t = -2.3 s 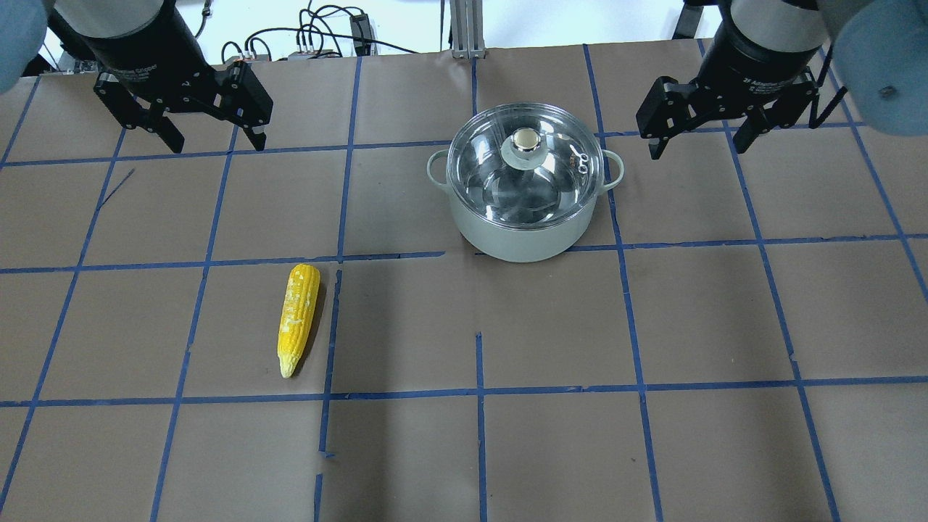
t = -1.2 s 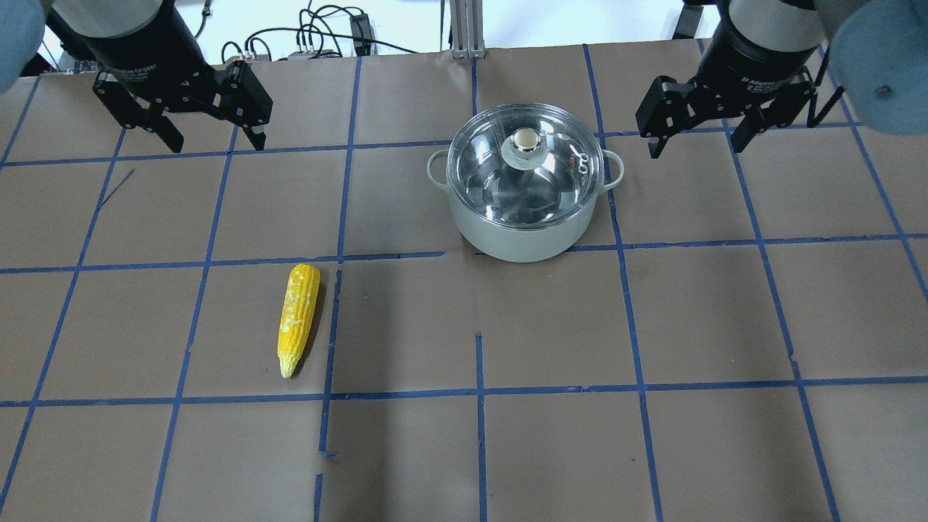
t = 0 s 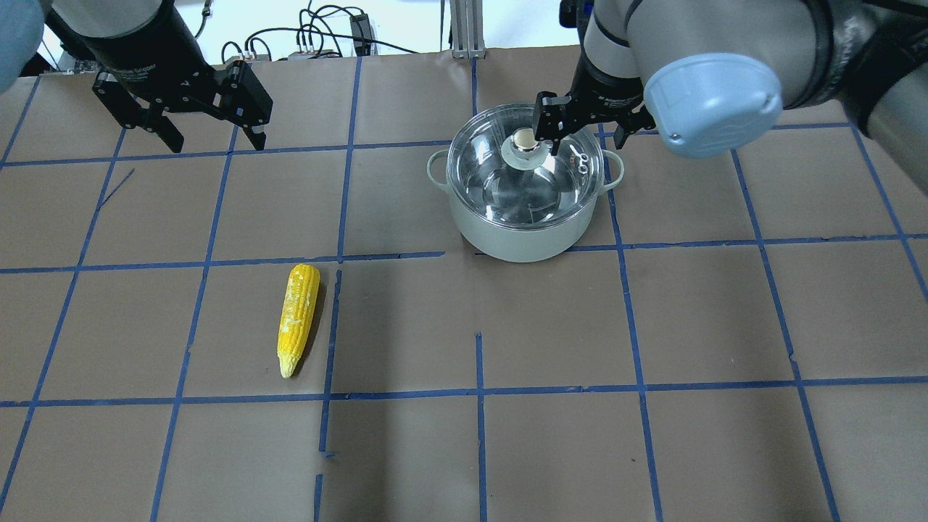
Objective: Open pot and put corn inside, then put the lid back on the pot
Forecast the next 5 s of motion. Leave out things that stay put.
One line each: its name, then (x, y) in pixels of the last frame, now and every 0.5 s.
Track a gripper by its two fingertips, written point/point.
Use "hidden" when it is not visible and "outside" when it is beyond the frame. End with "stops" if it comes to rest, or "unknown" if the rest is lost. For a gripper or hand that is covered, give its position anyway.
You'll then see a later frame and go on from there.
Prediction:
glass pot lid: (525, 164) (525, 164) (525, 164) (525, 164) (525, 164) (525, 164) (525, 164) (526, 162) (544, 147) (584, 119) (623, 91)
robot's left gripper: (183, 146)/(259, 144) (183, 146)/(259, 144) (183, 146)/(259, 144) (183, 146)/(259, 143) (183, 146)/(259, 143) (183, 146)/(259, 143) (183, 145)/(259, 143) (182, 145)/(258, 143) (180, 143)/(256, 141) (189, 160)/(262, 159) (224, 214)/(284, 214)
robot's right gripper: (555, 151)/(614, 146) (522, 136)/(576, 130) (500, 120)/(552, 112) (497, 141)/(547, 131) (501, 151)/(548, 141) (504, 155)/(547, 145) (507, 160)/(547, 151) (512, 158)/(542, 151) (515, 152)/(545, 145) (544, 116)/(575, 109) (600, 75)/(634, 70)

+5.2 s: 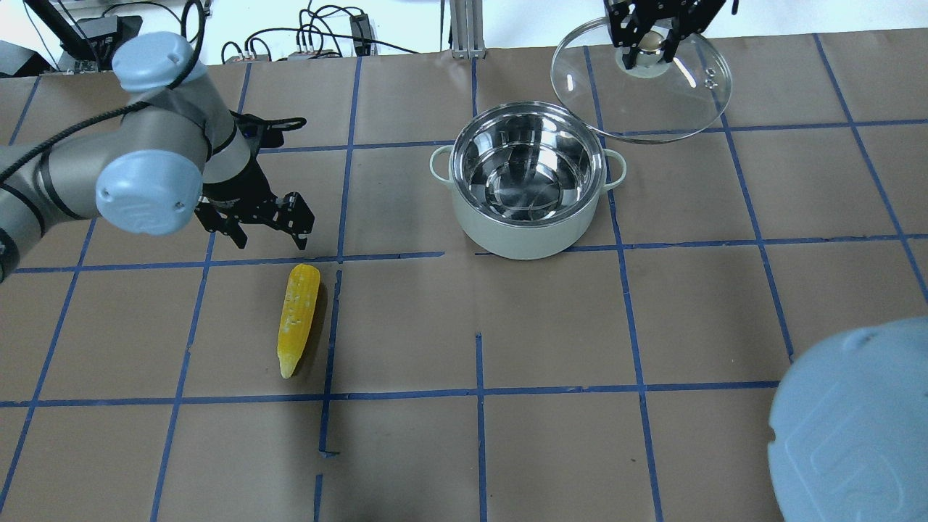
glass pot lid: (641, 78) (670, 75) (699, 72) (716, 70) (716, 70) (713, 70) (713, 70) (712, 71) (705, 72) (681, 75) (617, 85)
yellow corn cob: (297, 319) (296, 318) (294, 317) (303, 293) (337, 232) (398, 187) (450, 170) (499, 154) (501, 168) (502, 177) (502, 177)
robot's left gripper: (245, 242)/(300, 243) (270, 293)/(321, 295) (282, 301)/(324, 302) (295, 289)/(310, 288) (339, 223)/(349, 222) (415, 164)/(426, 162) (480, 134)/(492, 132) (486, 141)/(507, 138) (471, 133)/(522, 128) (448, 114)/(504, 107) (347, 113)/(407, 113)
robot's right gripper: (629, 66)/(664, 61) (688, 56)/(726, 52) (703, 54)/(741, 51) (703, 53)/(741, 50) (702, 54)/(740, 50) (700, 54)/(738, 51) (700, 55)/(738, 51) (699, 55)/(738, 52) (697, 56)/(736, 52) (669, 59)/(707, 55) (602, 71)/(638, 68)

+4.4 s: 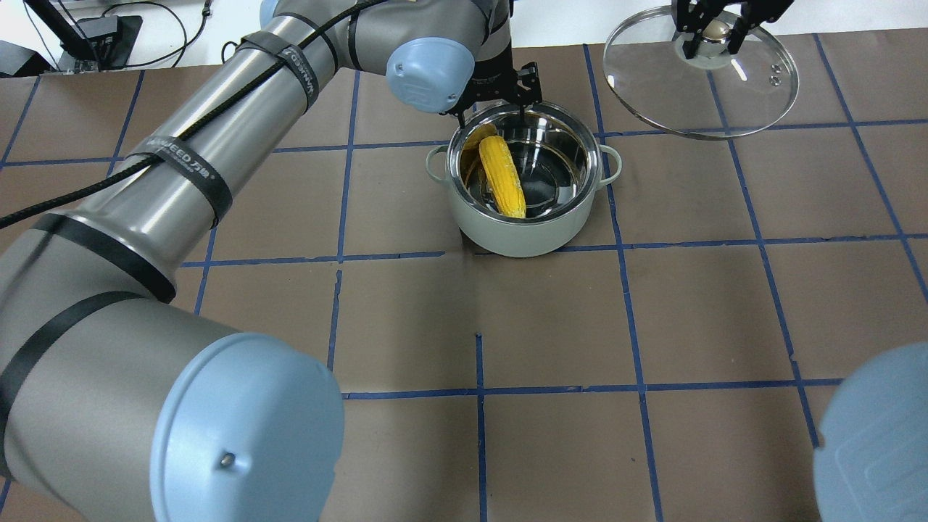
glass pot lid: (700, 73) (636, 83) (577, 101) (546, 121) (532, 136) (527, 146) (525, 152) (525, 154) stops
robot's left gripper: (462, 120)/(516, 114) (383, 107)/(441, 103) (257, 159)/(324, 162) (211, 167)/(283, 167) (206, 156)/(281, 160) (197, 158)/(272, 163) (180, 154)/(256, 158) stops
robot's right gripper: (685, 56)/(723, 53) (622, 67)/(659, 63) (559, 88)/(593, 84) (526, 113)/(559, 108) (520, 123)/(552, 119) (512, 134)/(543, 129) (512, 143)/(542, 138) (511, 143)/(541, 138) (509, 142)/(540, 137) (506, 141)/(545, 135) (502, 131)/(559, 122)

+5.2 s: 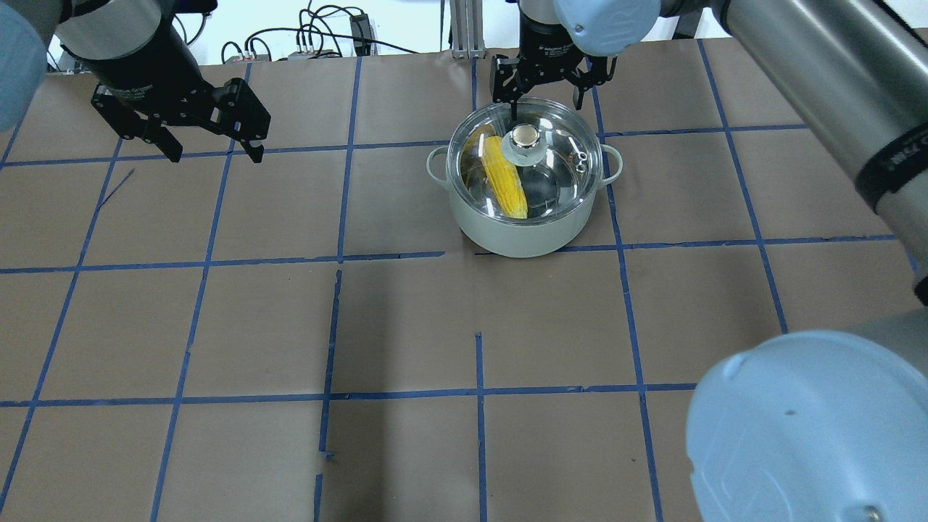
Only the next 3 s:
robot's right gripper: (517, 117)/(576, 108) (580, 79)/(646, 70) (616, 95)/(688, 88) (639, 133)/(714, 127) (642, 147)/(717, 141) stops

